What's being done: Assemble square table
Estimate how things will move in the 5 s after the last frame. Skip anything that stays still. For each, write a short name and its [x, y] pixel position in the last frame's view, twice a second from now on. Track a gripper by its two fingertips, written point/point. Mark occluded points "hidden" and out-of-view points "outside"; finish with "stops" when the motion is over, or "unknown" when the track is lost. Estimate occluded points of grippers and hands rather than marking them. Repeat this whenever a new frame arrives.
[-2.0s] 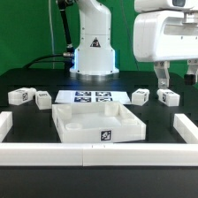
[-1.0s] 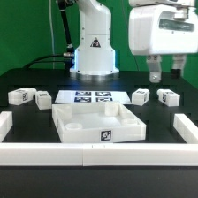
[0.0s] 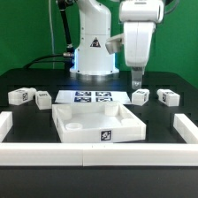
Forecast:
white square tabletop: [97, 121] [97, 121] [95, 121] [89, 121] [83, 121] [82, 121] [111, 124] [146, 131] stops
gripper: [137, 89]/[138, 84] [96, 100]/[97, 94] [86, 109]/[87, 102] [85, 113]/[86, 107] [85, 110]/[86, 110] [85, 110]/[86, 110] [106, 113]/[106, 113] [137, 122]/[137, 121] [137, 123]/[136, 120] [138, 127]/[134, 117] [138, 127]/[134, 116]

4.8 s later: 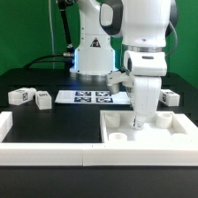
gripper: [138, 127]/[134, 116] [142, 118]/[138, 108] [164, 97]/[170, 91] [165, 95]/[181, 91] [175, 90]/[196, 88] [174, 93]/[196, 90] [159, 94]/[178, 92] [158, 94]/[177, 93] [162, 93]/[182, 92] [164, 95]/[184, 94] [163, 100]/[183, 99]

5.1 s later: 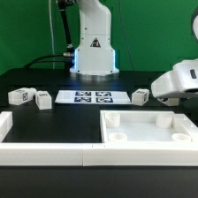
white table leg with tags: [168, 97] [167, 97] [166, 97] [164, 81] [165, 71] [163, 60] [165, 55] [181, 65] [191, 76] [187, 93] [183, 107]
gripper: [163, 100]/[183, 99] [169, 100]/[178, 99] [169, 100]/[178, 99] [165, 84]/[174, 83] [162, 60]/[173, 60] [160, 46]/[172, 46] [155, 35]/[169, 36] [187, 43]/outside [184, 50]/outside [174, 83]/[188, 84] [176, 82]/[190, 83]

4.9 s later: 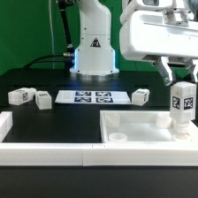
white table leg with tags: [183, 106] [183, 110] [183, 114] [184, 115] [185, 117] stops
gripper: [176, 83]/[190, 84] [173, 86]/[187, 87] [175, 92]/[188, 92] [179, 94]/[193, 95] [185, 95]/outside [176, 96]/outside [174, 96]/outside [181, 94]/outside [177, 104]/outside [180, 104]/outside [171, 107]/outside

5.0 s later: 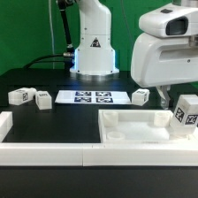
white table leg with tags: [185, 117] [185, 117] [184, 118] [182, 117] [182, 117] [181, 117] [181, 117] [180, 117] [179, 117] [177, 117] [178, 118]
gripper: [171, 107]/outside [172, 111]/outside [177, 110]/[194, 109] [175, 108]/[192, 111] [177, 107]/[190, 112] [177, 107]/[188, 113] [164, 104]/outside [166, 105]/outside [157, 109]/[196, 108] [168, 109]/[186, 109] [176, 109]/[192, 111]

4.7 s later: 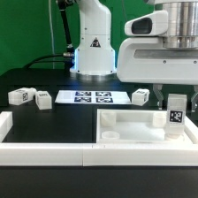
white square tabletop: [141, 130] [144, 131] [146, 132] stops
white table leg with tags: [176, 117] [179, 118] [182, 119] [183, 119] stops
gripper: [168, 109]/[186, 110] [179, 108]/[192, 112] [184, 107]/[192, 113] [174, 106]/outside [166, 108]/outside [176, 108]/[196, 111] [179, 108]/[190, 112] [181, 108]/[184, 113] [174, 112]/outside [165, 114]/outside [175, 114]/[193, 115]

